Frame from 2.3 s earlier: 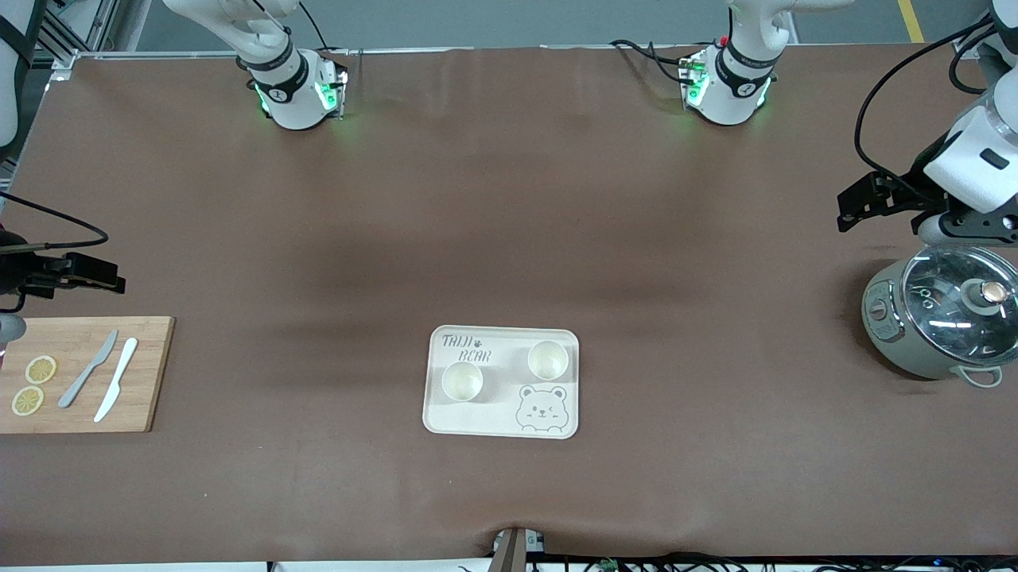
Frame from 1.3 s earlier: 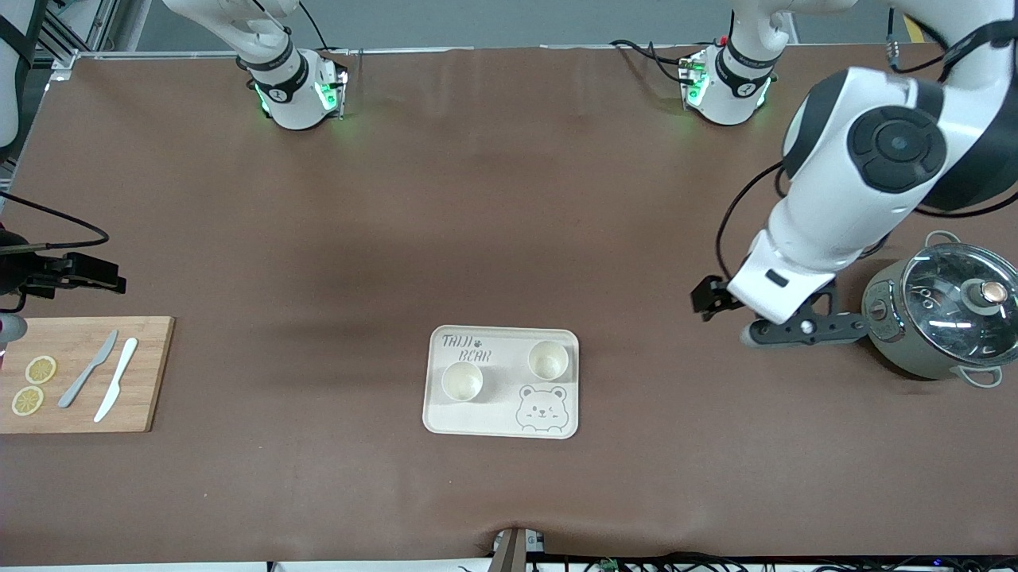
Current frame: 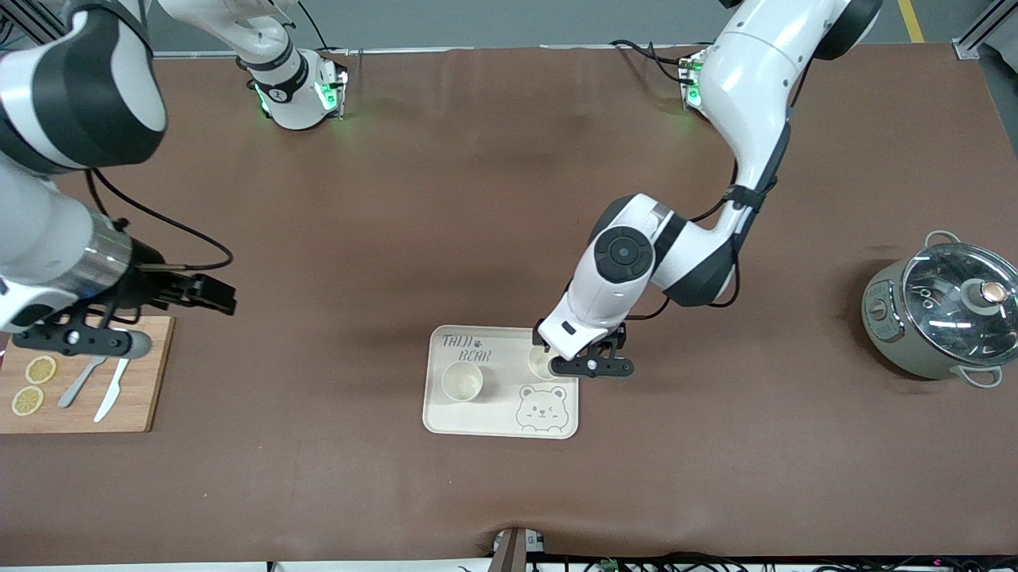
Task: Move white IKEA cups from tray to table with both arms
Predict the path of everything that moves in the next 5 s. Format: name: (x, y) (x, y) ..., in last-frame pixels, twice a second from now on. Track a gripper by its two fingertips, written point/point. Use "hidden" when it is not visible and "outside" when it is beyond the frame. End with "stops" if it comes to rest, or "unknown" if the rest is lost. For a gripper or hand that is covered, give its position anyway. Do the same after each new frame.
white cup: (549, 359) (549, 359) (549, 359) (549, 359) (550, 365) (550, 365) (570, 356) (622, 335) (682, 310) (743, 285) (744, 286)
robot's left gripper: (547, 348)/(594, 350) (544, 356)/(590, 359) (543, 361)/(588, 365) (545, 367)/(587, 369) (569, 377)/(579, 377) (566, 374)/(568, 374) (586, 360)/(589, 360) (660, 350)/(662, 350) (734, 304)/(736, 304) (769, 287)/(771, 287) (762, 290)/(764, 290)
robot's right gripper: (172, 304)/(233, 309) (264, 336)/(318, 346) (337, 353)/(387, 365) (362, 365)/(409, 376) (388, 368)/(434, 378) (394, 372)/(439, 382) (407, 372)/(451, 382) (415, 371)/(458, 380) stops

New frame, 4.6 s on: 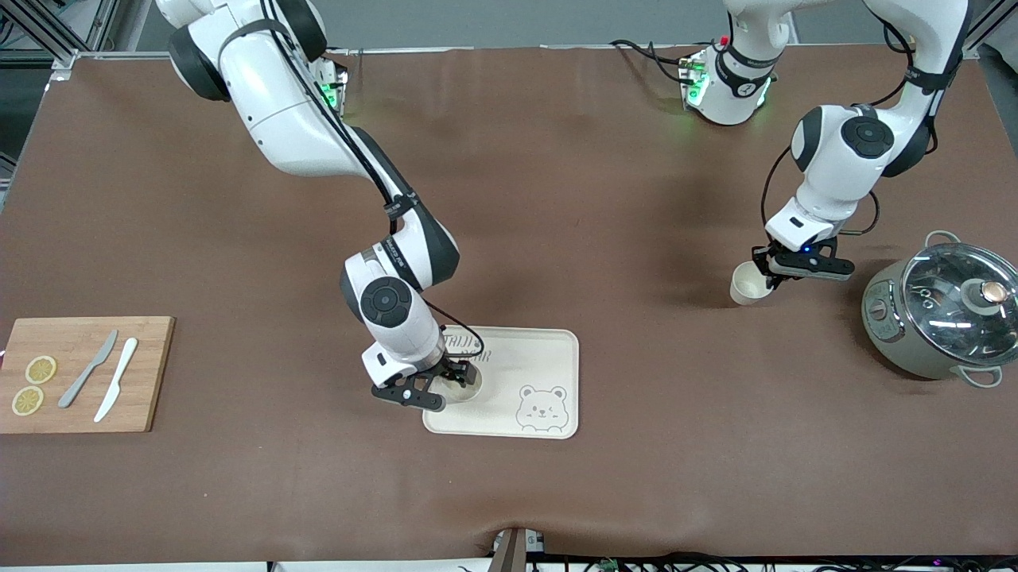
white cup: (461, 381) (461, 381) (459, 381) (456, 380) (454, 379) (454, 378) (433, 378) (399, 378) (358, 376) (287, 365) (239, 358)
robot's left gripper: (769, 286)/(771, 287) (761, 291)/(763, 291) (745, 289)/(771, 294) (747, 286)/(793, 293) (763, 297)/(813, 302) (751, 320)/(803, 325) (756, 313)/(814, 317) (789, 300)/(852, 303) (814, 278)/(879, 281) (810, 234)/(875, 241) (811, 233)/(876, 240)
robot's right gripper: (422, 374)/(464, 382) (422, 374)/(464, 382) (429, 375)/(460, 381) (436, 378)/(452, 381) (443, 380)/(445, 380) (443, 380)/(445, 380) (441, 382)/(443, 383) (419, 379)/(421, 379) (346, 376)/(348, 376) (270, 364)/(272, 364) (217, 364)/(219, 364)

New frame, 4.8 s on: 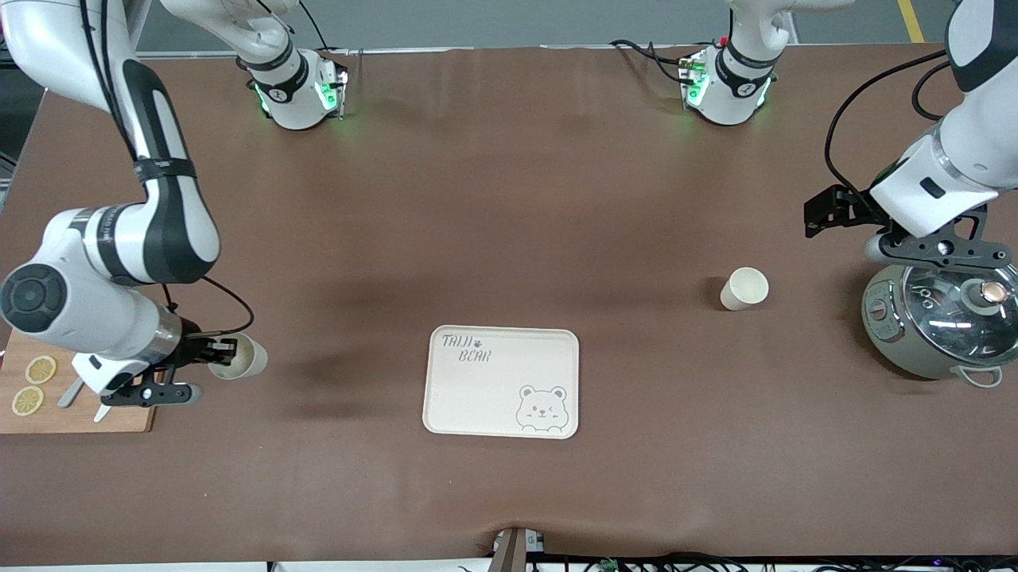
white cup: (239, 357) (240, 360) (243, 363) (252, 368) (257, 372) stops
robot's left gripper: (809, 232)/(874, 240) (813, 235)/(878, 240) (812, 236)/(877, 241) (813, 236)/(878, 241) (817, 237)/(883, 242) (821, 246)/(888, 251) stops
robot's right gripper: (226, 361)/(228, 361) (213, 368)/(215, 368) (232, 369)/(234, 369) (241, 375)/(242, 375) (248, 379)/(250, 379) (251, 382)/(253, 382) (244, 384)/(259, 382) (227, 384)/(269, 377) (225, 385)/(267, 378) (203, 382)/(247, 375) (167, 369)/(216, 360)

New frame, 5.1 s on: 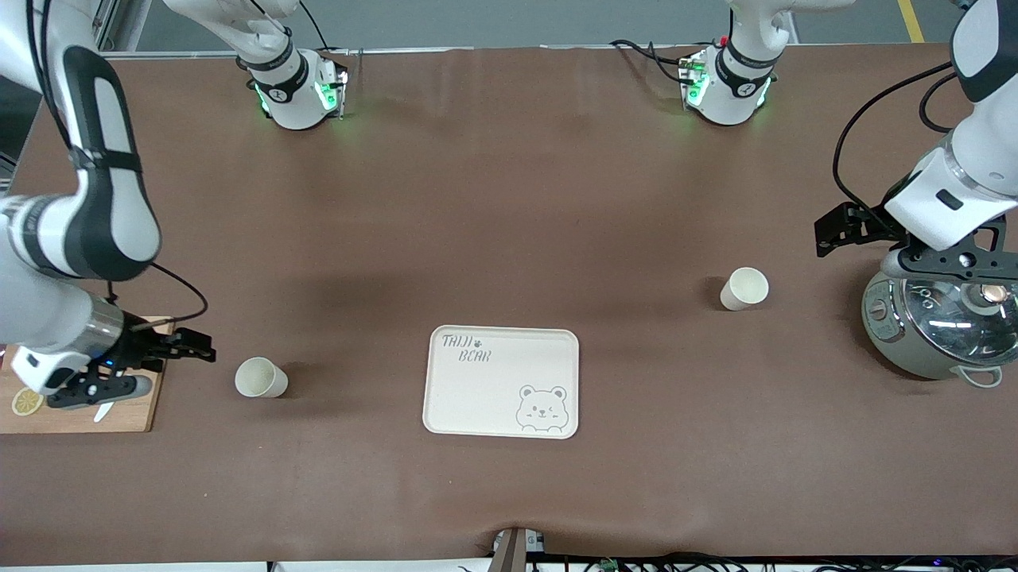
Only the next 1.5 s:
robot's right gripper: (162, 366)/(211, 356) (111, 342)/(167, 333) (95, 327)/(154, 323) (91, 321)/(152, 318)

